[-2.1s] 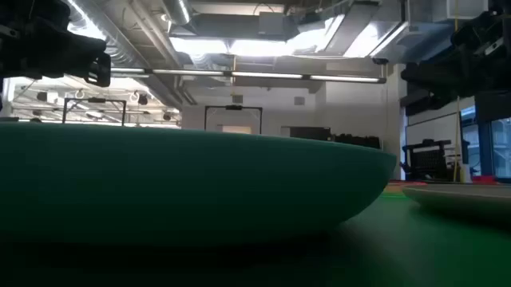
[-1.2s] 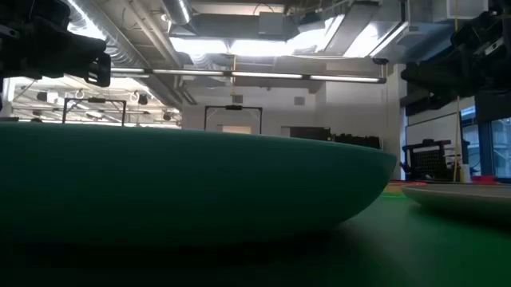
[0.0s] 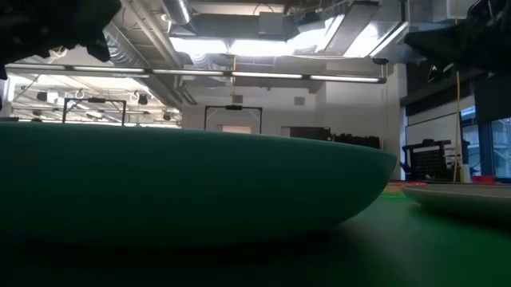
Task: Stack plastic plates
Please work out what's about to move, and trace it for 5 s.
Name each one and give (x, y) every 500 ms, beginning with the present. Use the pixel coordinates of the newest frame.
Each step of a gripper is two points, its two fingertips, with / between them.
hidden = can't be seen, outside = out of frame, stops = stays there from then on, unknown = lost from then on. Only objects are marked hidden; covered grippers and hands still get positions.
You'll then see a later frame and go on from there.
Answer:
teal opaque plate: (172, 183) (172, 183) (172, 183) (172, 183) (172, 183) (174, 183) (198, 184) (353, 92) (452, 122) (489, 149) (492, 161)
robot's left gripper: (120, 4)/(120, 4) (168, 32)/(168, 32) (227, 22)/(227, 22) (246, 105)/(245, 101) (242, 154)/(239, 152) (238, 181)/(234, 179) (246, 170)/(246, 169) (305, 102)/(306, 102) (389, 102)/(390, 101) (431, 119)/(432, 119) (432, 126)/(442, 120)
robot's right gripper: (408, 36)/(408, 36) (415, 24)/(415, 24) (411, 30)/(410, 30) (388, 43)/(388, 43) (373, 59)/(373, 59) (371, 59)/(371, 59) (369, 57)/(369, 57) (368, 34)/(368, 35) (372, 7)/(372, 7) stops

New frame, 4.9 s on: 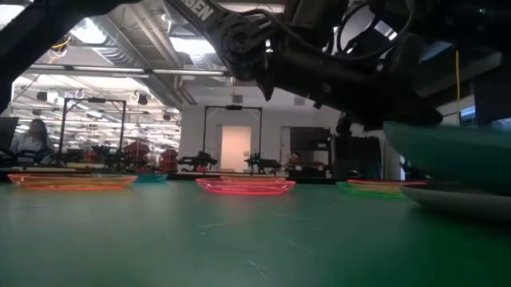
teal opaque plate: (491, 158) (495, 173) stops
salmon pink opaque plate: hidden hidden hidden hidden hidden hidden hidden hidden (32, 184) (175, 185) (235, 188)
robot's left gripper: (433, 120)/(440, 116) (388, 123)/(396, 118) (310, 90)/(315, 84) (214, 58)/(204, 41) (27, 143)/(11, 141) outside outside outside (39, 172)/(38, 172) (206, 149)/(206, 149) (237, 160)/(239, 160)
robot's right gripper: (372, 6)/(372, 6) outside (373, 2)/(373, 2) (374, 9)/(373, 10) (362, 44)/(357, 51) (364, 39)/(355, 51) (364, 39)/(355, 51) (363, 38)/(355, 50) (363, 34)/(355, 46) (365, 33)/(356, 45) (351, 50)/(340, 61)

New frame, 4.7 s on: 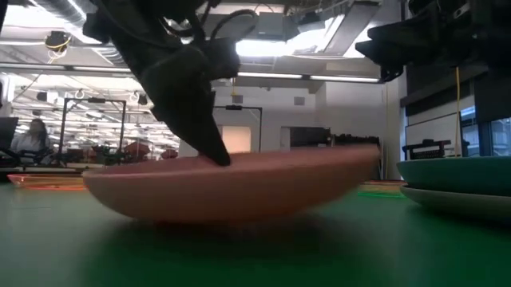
salmon pink opaque plate: (232, 186) (237, 189) (242, 192) (252, 181) (263, 171) (322, 90) (432, 115) (499, 143) hidden hidden hidden
robot's left gripper: (227, 165)/(227, 165) (234, 158)/(235, 158) (197, 140)/(195, 142) (197, 135)/(197, 134) (201, 133)/(201, 132) (200, 135)/(200, 135) (199, 137)/(198, 137) (203, 138)/(203, 138) (202, 141)/(201, 142) stops
robot's right gripper: (368, 35)/(357, 46) (337, 70)/(324, 81) (373, 87)/(335, 99) (391, 178)/(343, 177) (356, 190)/(353, 189) (394, 56)/(392, 57) outside outside outside (430, 124)/(419, 123) (398, 163)/(395, 160)

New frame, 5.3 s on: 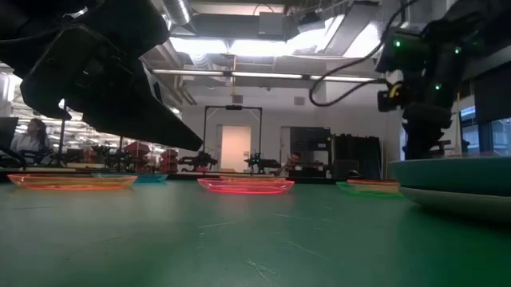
green translucent plate: (385, 190) (385, 190) (383, 190) (381, 184) (371, 160) (391, 125) (443, 105) (498, 109) (503, 147) hidden hidden
robot's right gripper: (407, 168)/(408, 167) (407, 181)/(412, 181) (400, 187)/(401, 187) (389, 175)/(389, 175) (375, 136)/(375, 136) (384, 101)/(384, 101) (424, 76)/(424, 76) (509, 107)/(509, 107) outside outside/(498, 146) (407, 108)/(402, 112)

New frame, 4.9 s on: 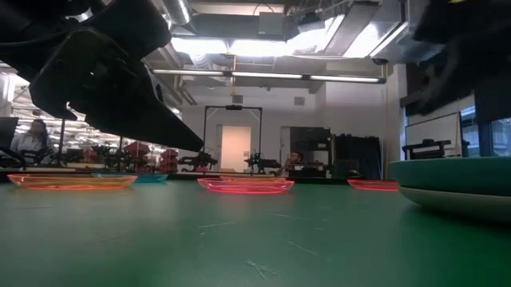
pink translucent plate: (386, 186) (386, 186) (386, 186) (386, 186) (386, 185) (383, 179) (384, 166) (402, 138) (452, 108) (501, 78) (506, 126)
robot's right gripper: (431, 106)/(421, 114) (384, 118)/(385, 118) (374, 154)/(376, 151) (379, 187)/(381, 181) (380, 188)/(380, 186) (379, 183)/(379, 183) (385, 156)/(385, 156) (404, 111)/(404, 111) (495, 34)/(495, 34) outside outside

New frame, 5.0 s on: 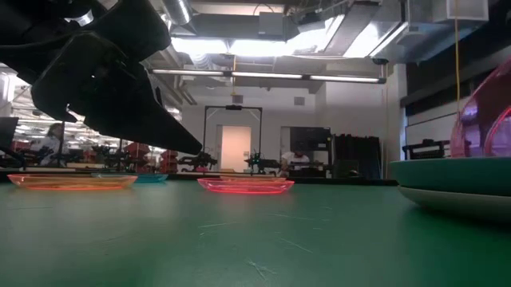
pink translucent plate: (246, 186) (246, 186) (246, 186) (246, 186) (246, 186) (248, 185) (248, 185) (248, 168) (271, 125) (280, 105) (284, 107)
robot's left gripper: (199, 149)/(198, 150) (201, 150)/(201, 151) (235, 120)/(237, 118) (264, 137)/(266, 138) (240, 185)/(240, 190) (246, 176)/(248, 180) (242, 193)/(243, 196) (251, 154)/(251, 154) (286, 75)/(286, 75) (285, 71)/(285, 71) (275, 87)/(275, 87)
robot's right gripper: outside outside outside/(486, 37) (410, 44)/(397, 47) (368, 66)/(363, 67) (369, 68)/(364, 69) (369, 67)/(363, 69) (369, 68)/(364, 69) (347, 84)/(338, 81) (336, 63)/(328, 61) (331, 57)/(323, 56)

